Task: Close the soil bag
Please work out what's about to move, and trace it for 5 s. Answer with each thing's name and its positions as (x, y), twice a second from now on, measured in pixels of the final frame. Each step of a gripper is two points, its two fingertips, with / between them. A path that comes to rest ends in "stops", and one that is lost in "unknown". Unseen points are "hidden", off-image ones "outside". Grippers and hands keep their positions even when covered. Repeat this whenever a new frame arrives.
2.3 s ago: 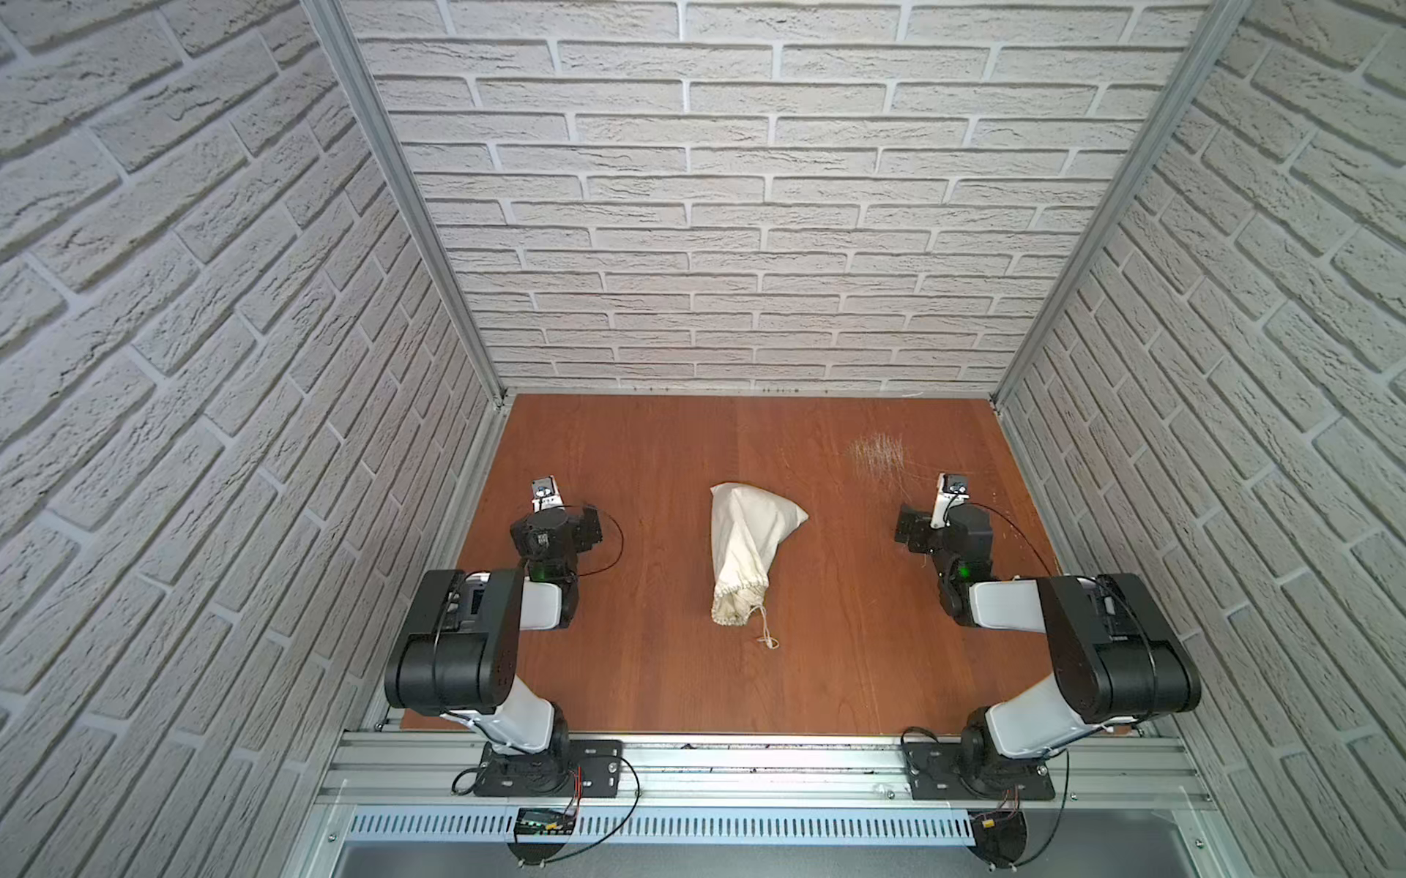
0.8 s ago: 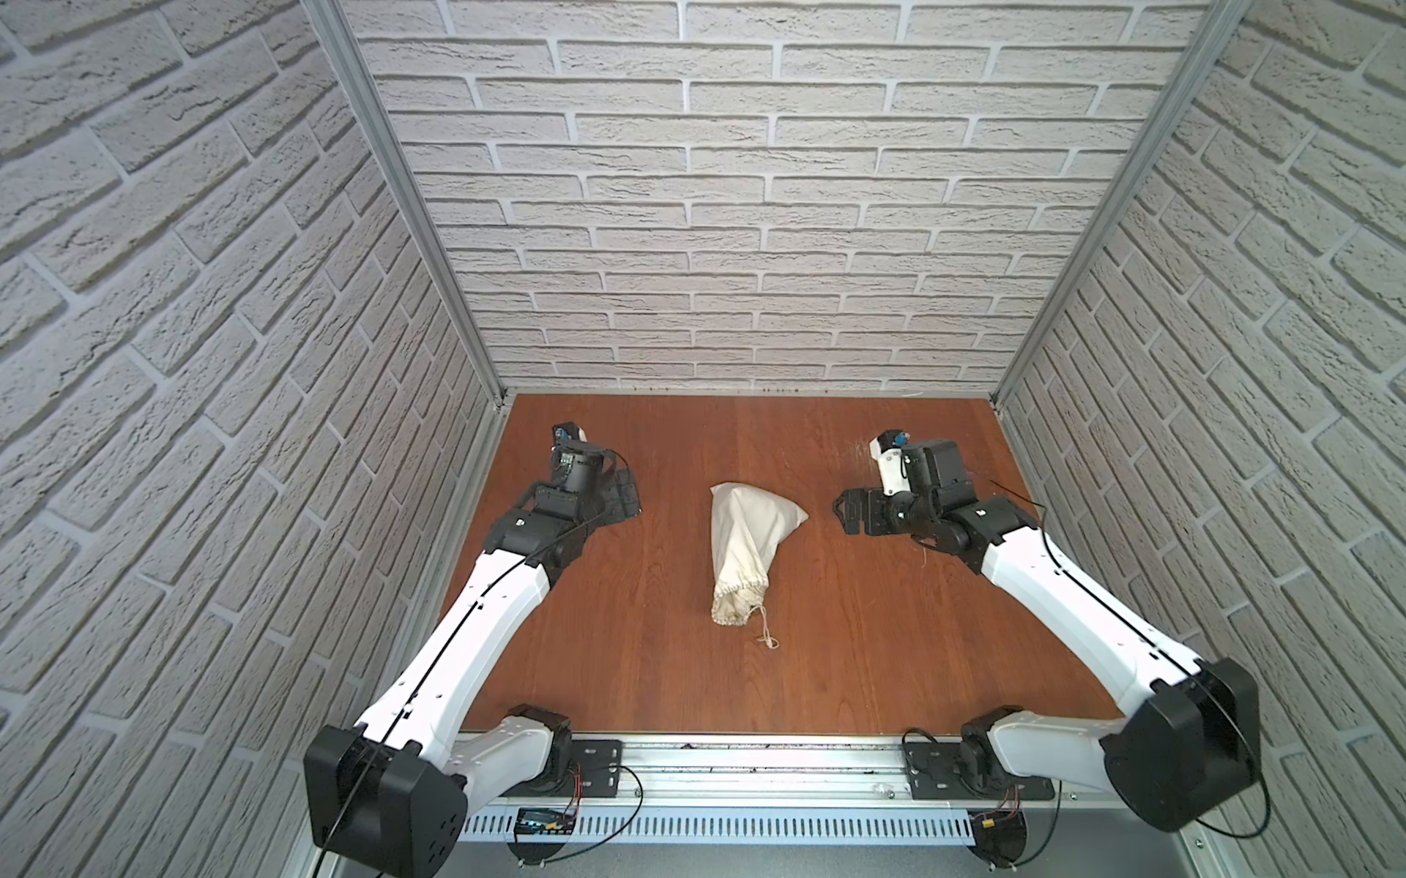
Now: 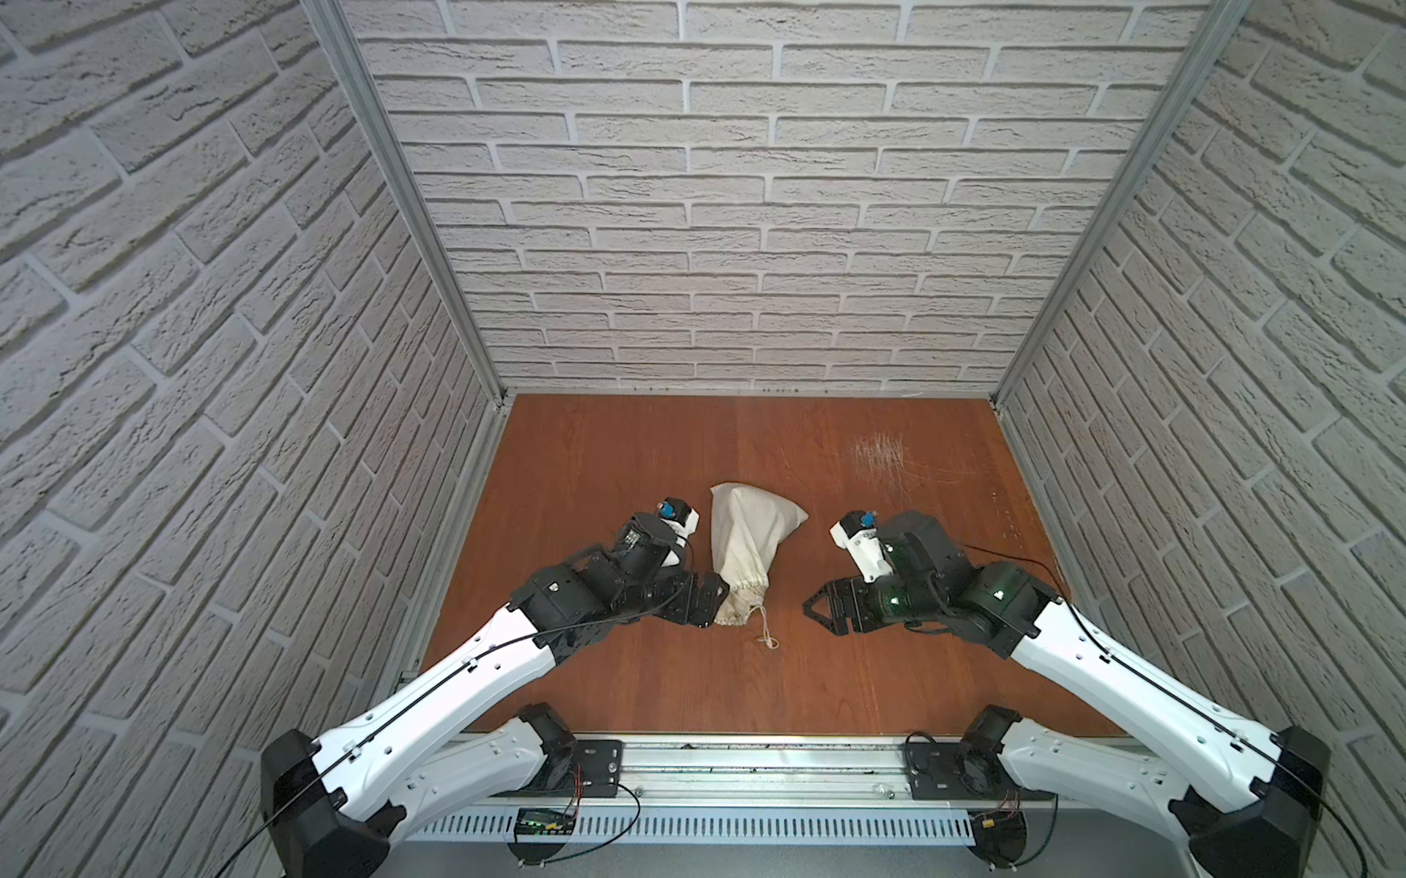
robot's left gripper: (677, 570)/(728, 585) (680, 591)/(728, 607) (694, 585)/(729, 595) (712, 574)/(716, 575) (718, 566)/(720, 566) (723, 564)/(725, 564) (724, 558)/(729, 559) (713, 554)/(733, 558) (716, 560)/(743, 564) (732, 565)/(733, 565) (731, 494)/(733, 494)
robot's right gripper: (804, 611)/(840, 601) (772, 629)/(806, 616) (769, 621)/(803, 608) (751, 596)/(782, 580) (741, 581)/(770, 563) (737, 554)/(752, 545) (743, 548)/(745, 547) (743, 547)/(745, 546) (745, 544)/(747, 542) (748, 534)/(750, 533) (766, 490)/(769, 489)

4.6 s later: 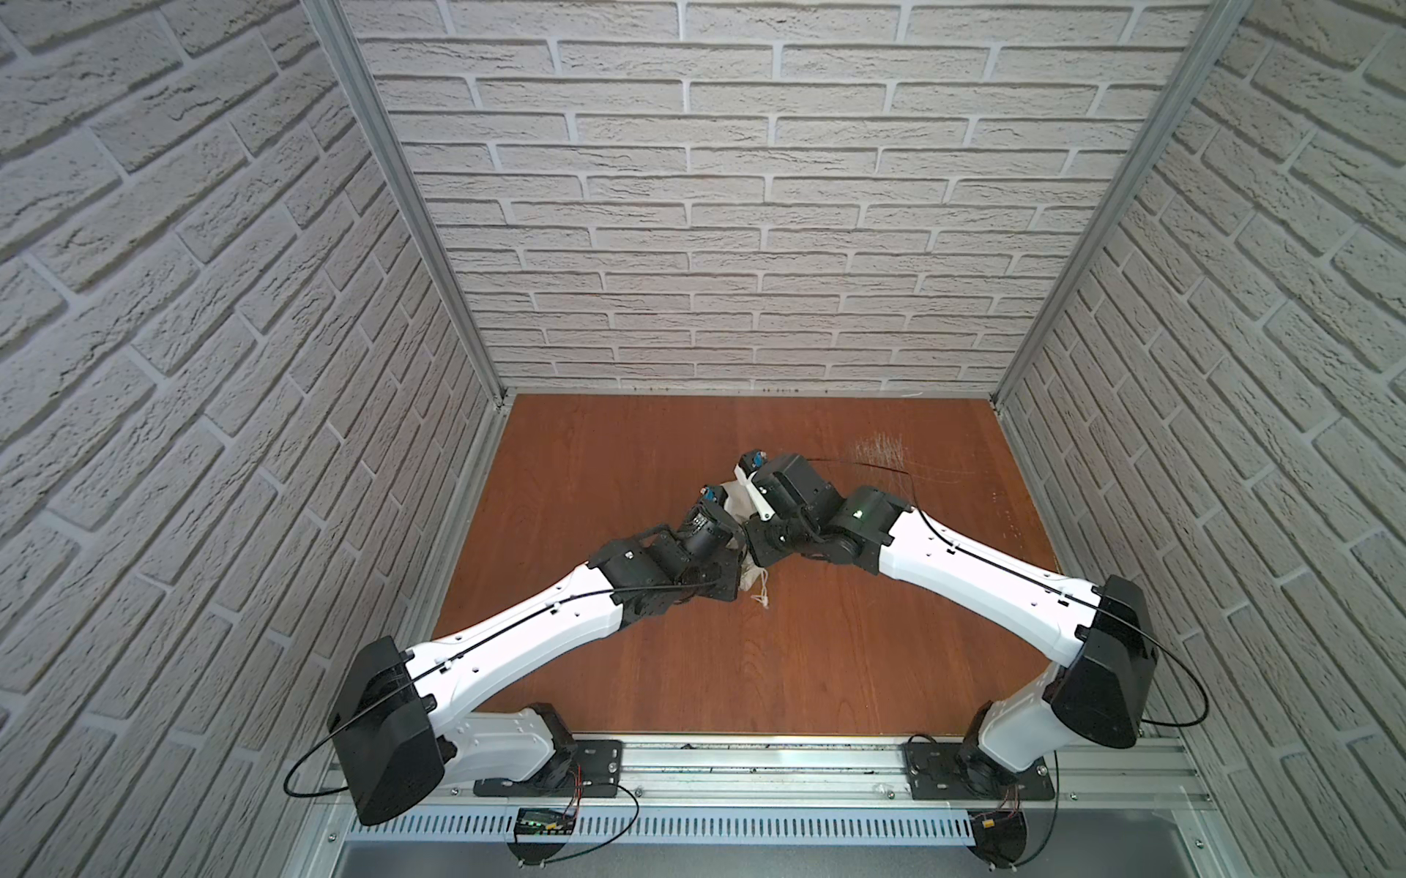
beige cloth drawstring bag: (751, 533) (759, 554) (767, 560) (776, 556) (778, 554) (778, 553) (779, 552) (780, 547) stops
robot's left gripper: (729, 559)/(730, 559) (735, 493)/(736, 493) (746, 502)/(747, 503) (748, 505)/(749, 505) (750, 502)/(752, 503) (729, 488)/(741, 492) (717, 487)/(736, 492) (727, 479)/(729, 479) (735, 485)/(737, 486) (751, 486)/(752, 487) (747, 485)/(752, 487)
robot's right gripper: (750, 531)/(752, 530) (771, 490)/(774, 489) (783, 501)/(786, 501) (795, 499)/(813, 492) (804, 491)/(806, 490) (811, 487)/(813, 486) (821, 487)/(823, 487) (825, 480)/(827, 479) (817, 485)/(833, 482) (808, 497)/(832, 491) (834, 495)/(836, 494)

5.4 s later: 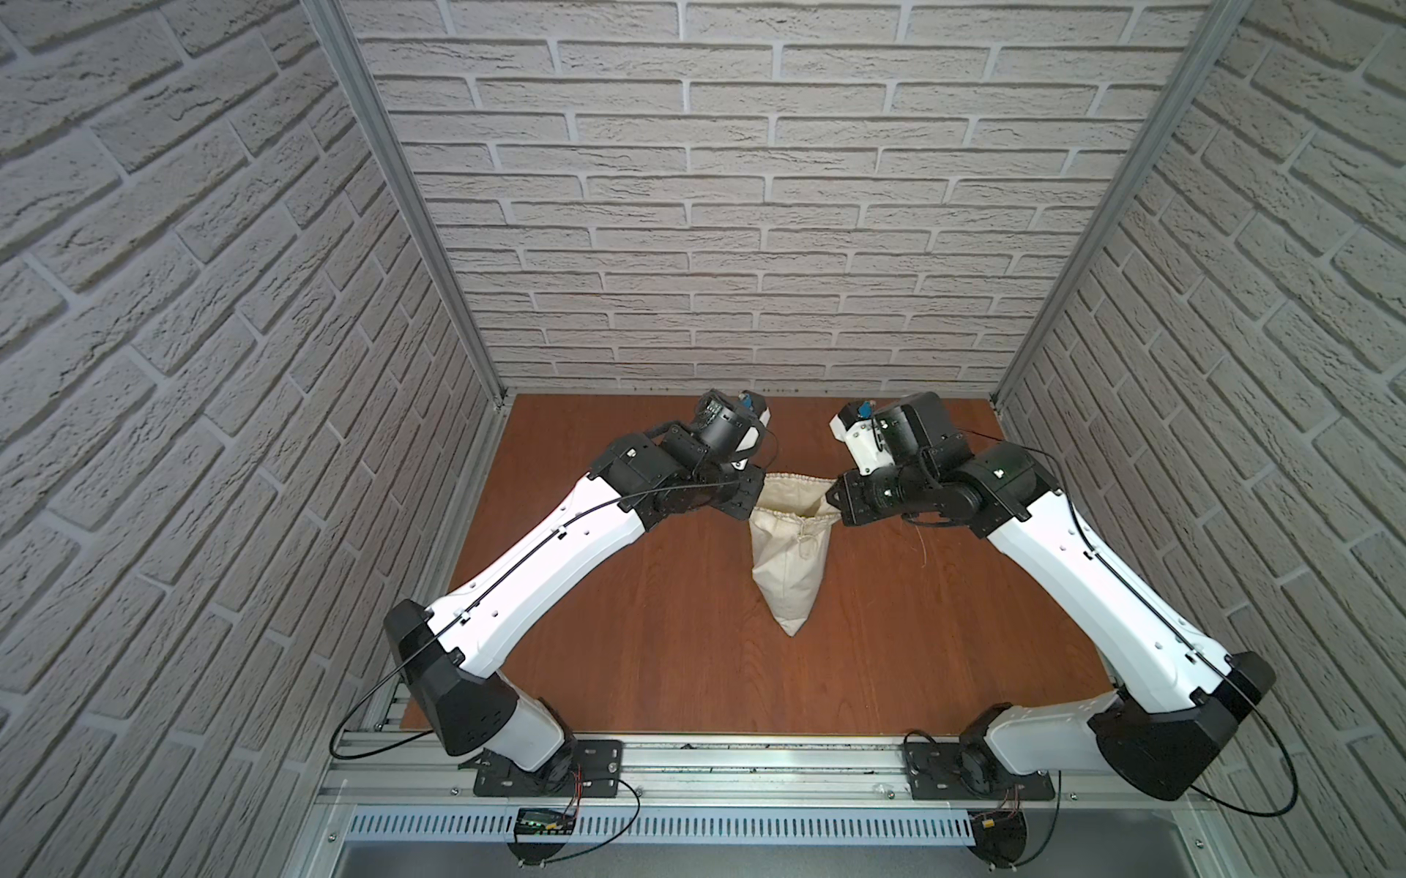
robot's left gripper: (740, 474)/(763, 484) (742, 475)/(768, 487) (757, 482)/(761, 484) (763, 479)/(767, 480) (759, 477)/(774, 484) (762, 484)/(791, 497) (773, 504)/(809, 517) (791, 512)/(792, 512) (765, 471)/(769, 472) (772, 476)/(778, 479) (776, 474)/(782, 477)
robot's right gripper: (827, 498)/(829, 497) (823, 498)/(825, 497) (805, 494)/(831, 483) (785, 479)/(811, 464) (805, 464)/(806, 463) (810, 461)/(812, 460) (811, 461)/(813, 461) (819, 459)/(820, 459) (840, 462)/(842, 463) (828, 471)/(846, 470) (817, 476)/(843, 469)

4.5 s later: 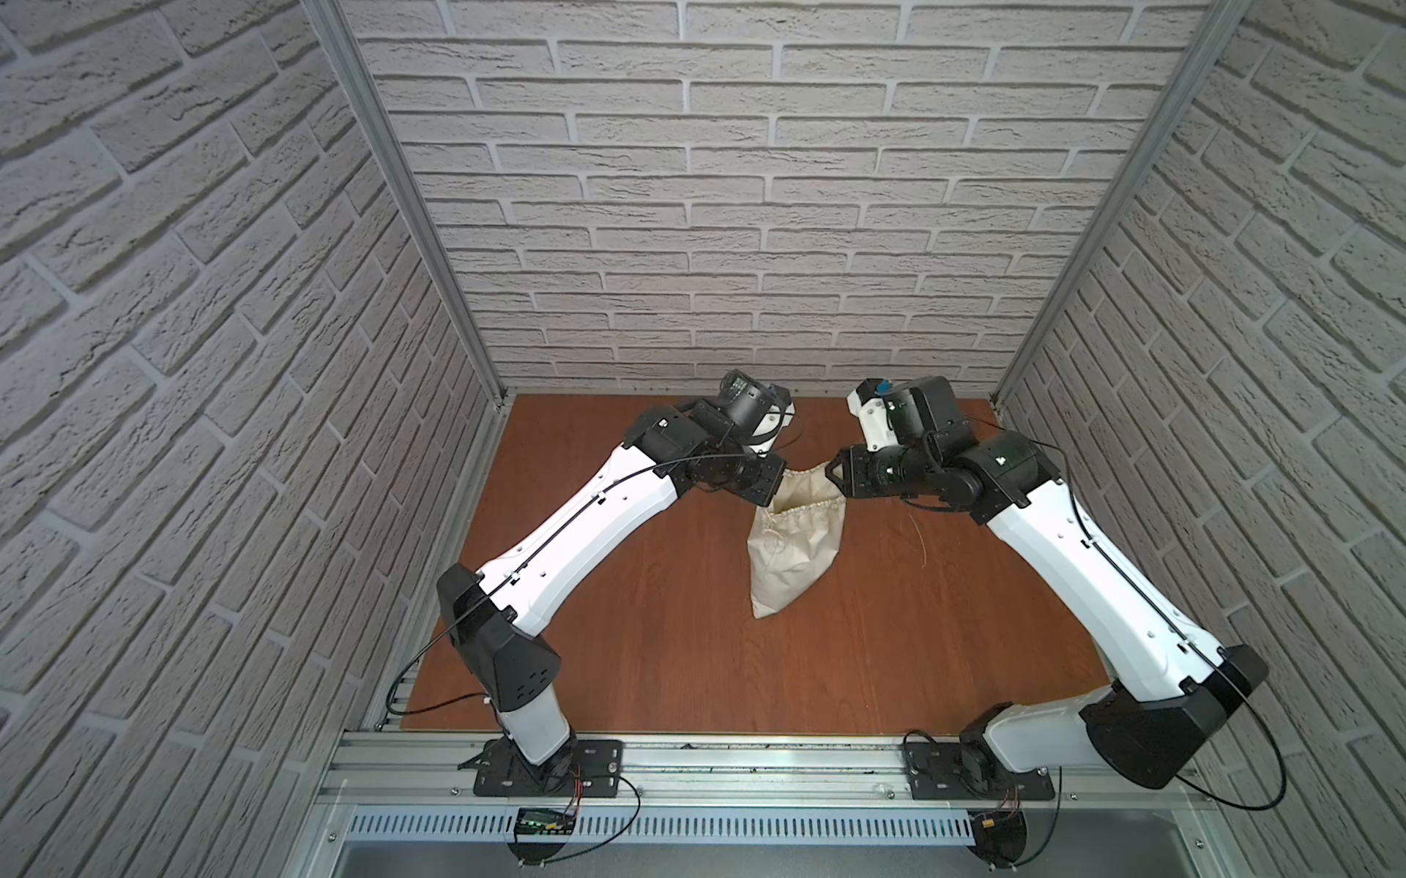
beige cloth drawstring bag: (795, 533) (787, 540) (780, 538) (771, 542) (758, 529) (743, 514) (741, 515) (740, 517) (746, 515) (752, 510) (761, 520)
robot's left gripper: (772, 476)/(778, 479) (776, 474)/(782, 477) (770, 466)/(776, 469) (736, 480)/(760, 490) (697, 479)/(737, 489) (636, 459)/(689, 457) (674, 407)/(719, 412) (699, 422)/(728, 426) (719, 439)/(721, 439) (782, 436)/(784, 437) (802, 466)/(804, 468)
robot's right gripper: (828, 471)/(846, 470) (817, 476)/(843, 469) (814, 489)/(840, 482) (800, 497)/(825, 491) (795, 497)/(819, 491) (790, 508)/(815, 502) (793, 520)/(822, 512) (798, 518)/(828, 510) (798, 517)/(829, 510) (802, 519)/(832, 514) (822, 496)/(853, 496)

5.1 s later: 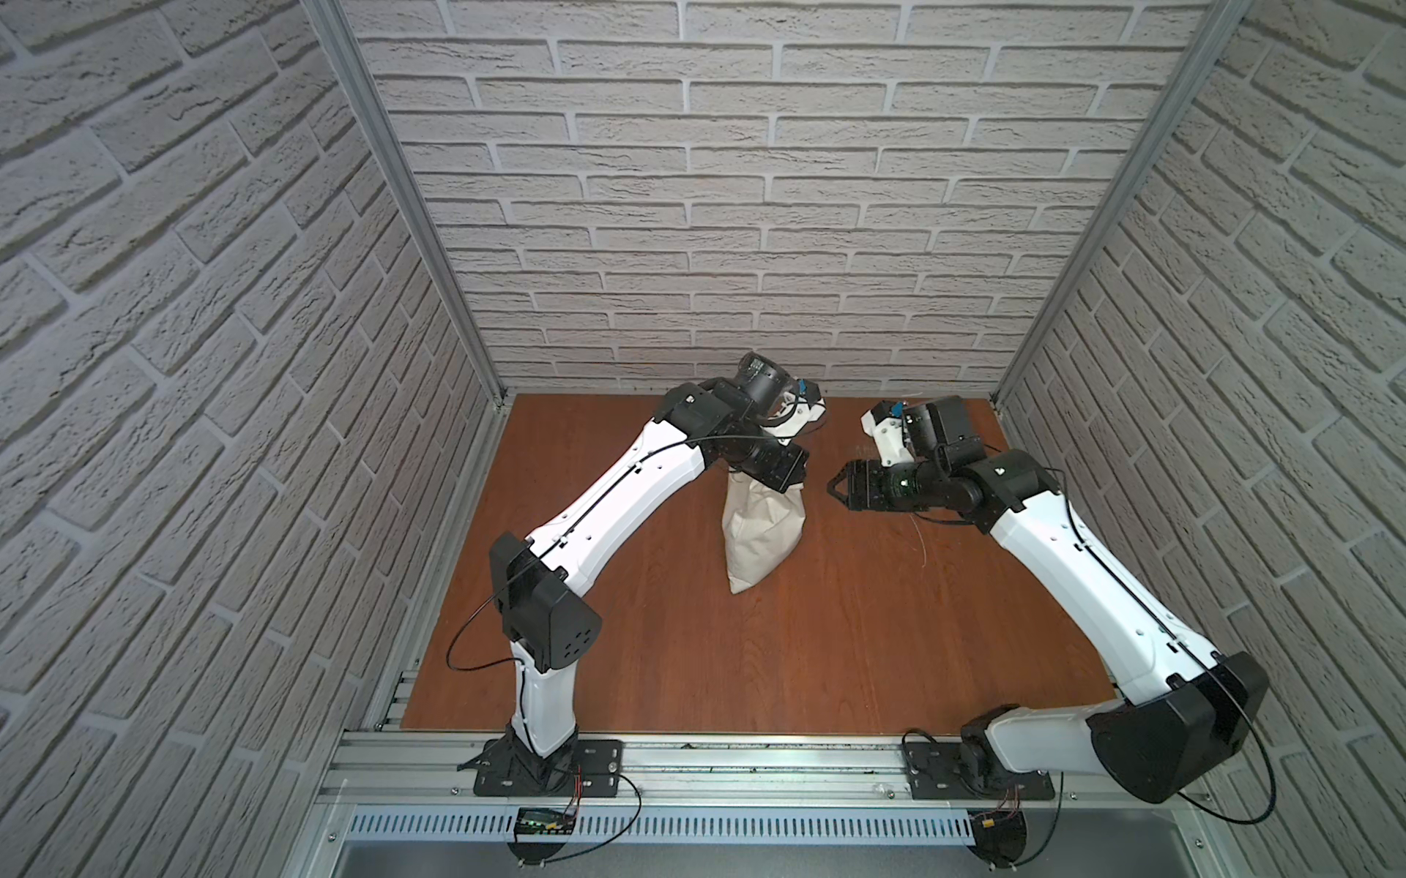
robot's left gripper: (804, 474)/(807, 475) (802, 488)/(806, 491) (801, 487)/(806, 490) (798, 490)/(802, 493) (796, 489)/(801, 492) (770, 472)/(792, 483) (678, 462)/(714, 464) (708, 469)/(745, 469) (732, 482)/(737, 482) (744, 476)/(746, 477) (748, 477)/(750, 477)
robot's right gripper: (828, 489)/(860, 490) (816, 477)/(843, 481) (800, 473)/(821, 478) (796, 465)/(813, 469) (799, 472)/(799, 472) (795, 475)/(795, 475) (785, 493)/(785, 493) (781, 496)/(782, 497) (782, 499)/(783, 499) (777, 467)/(803, 466) (776, 489)/(805, 488)

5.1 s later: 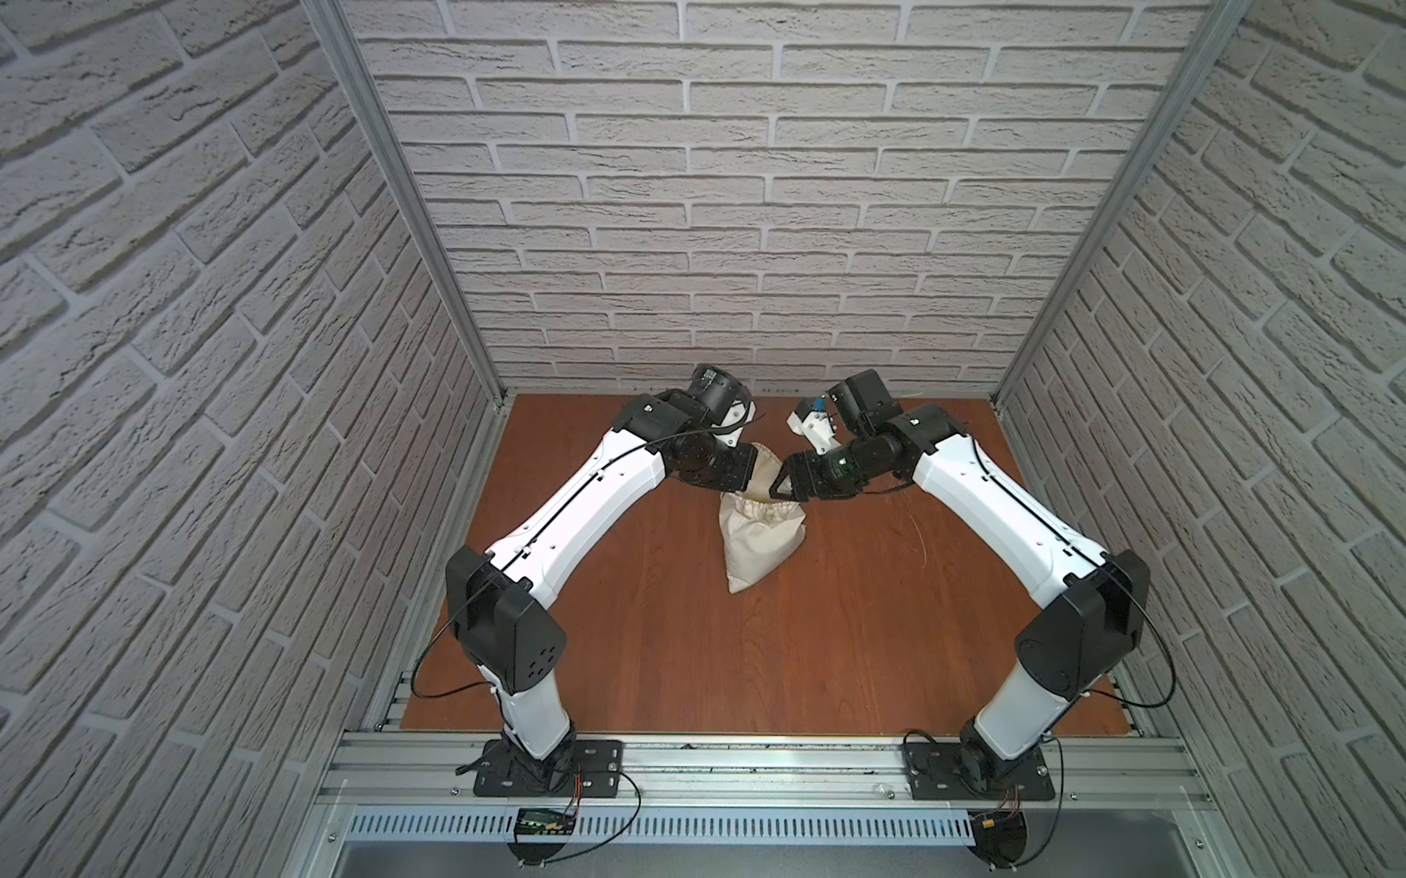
beige cloth drawstring bag: (760, 520) (762, 520) (771, 520) (779, 520) (782, 518) stops
robot's left gripper: (749, 476)/(750, 476) (746, 475)/(747, 475) (751, 471)/(752, 471) (756, 469)/(758, 469) (736, 465)/(760, 470) (665, 417)/(712, 412) (705, 466)/(752, 486) (713, 460)/(753, 491) (723, 442)/(760, 473) (733, 445)/(762, 471) (727, 440)/(752, 463)
robot's right gripper: (771, 494)/(800, 492) (791, 489)/(792, 488) (813, 480)/(815, 480) stops

